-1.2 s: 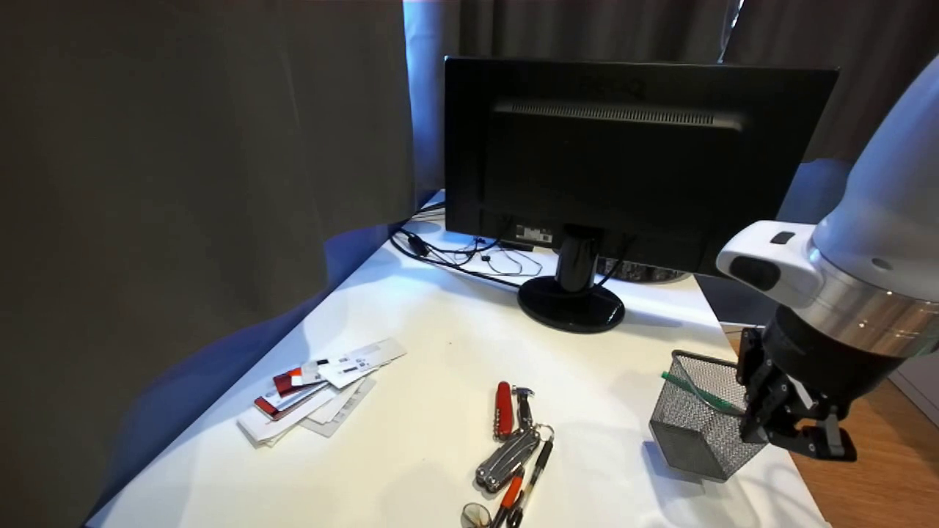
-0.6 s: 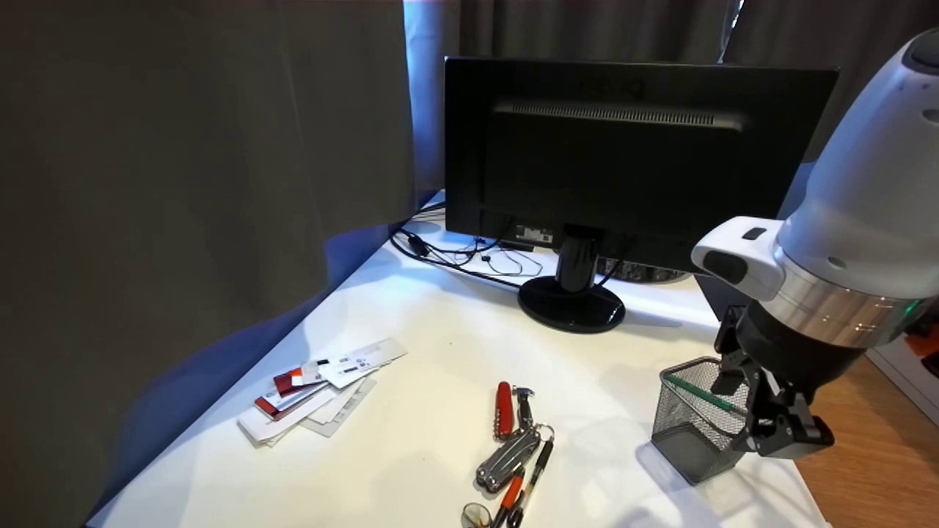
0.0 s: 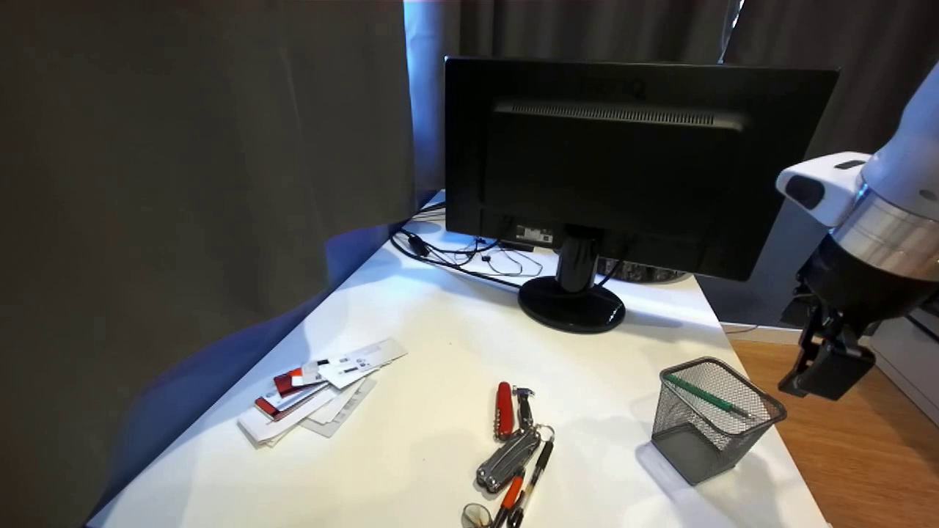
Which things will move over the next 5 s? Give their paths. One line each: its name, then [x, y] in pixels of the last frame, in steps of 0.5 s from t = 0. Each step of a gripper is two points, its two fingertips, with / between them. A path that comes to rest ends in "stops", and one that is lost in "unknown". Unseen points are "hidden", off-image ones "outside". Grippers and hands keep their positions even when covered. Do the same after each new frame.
green pen: [709, 397] [709, 397] [709, 397] [709, 397] [709, 397] [709, 397] [709, 397] [708, 387] [715, 356] [745, 323] [789, 298]
gripper: [787, 322]/[786, 386] [829, 312]/[817, 367] [797, 302]/[786, 351] [781, 320]/[771, 363] [766, 359]/[758, 400] [755, 371]/[746, 412] [754, 401]/[749, 430] [746, 412]/[744, 420] [746, 365]/[744, 372] [797, 346]/[796, 354] [846, 294]/[849, 303]

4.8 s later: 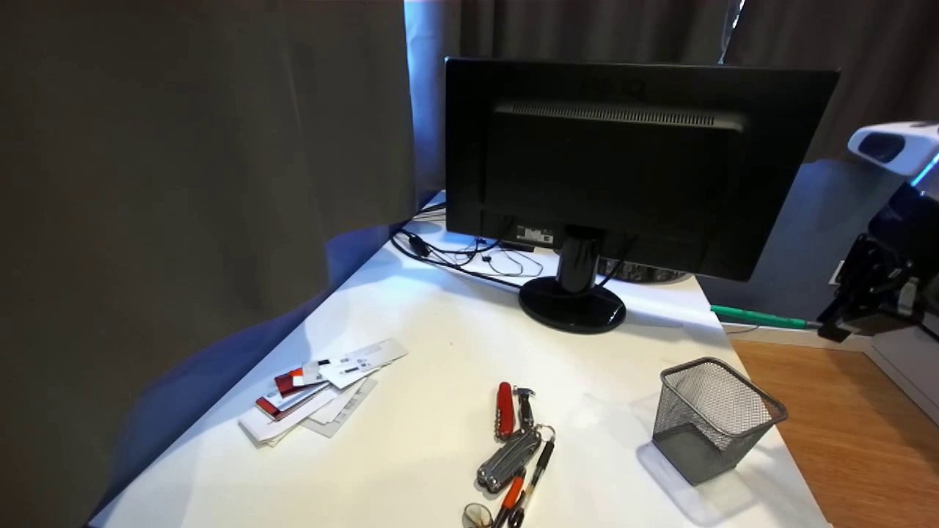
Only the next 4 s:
green pen: [770, 318] [811, 281] [813, 308] [792, 356] [768, 385] [744, 413] [725, 430] stops
gripper: [821, 325]/[822, 334] [880, 264]/[887, 274] [875, 282]/[886, 293] [840, 328]/[852, 339] [826, 324]/[837, 335] [823, 321]/[834, 331] [809, 311]/[845, 343] [760, 297]/[814, 353] [706, 289]/[733, 334]

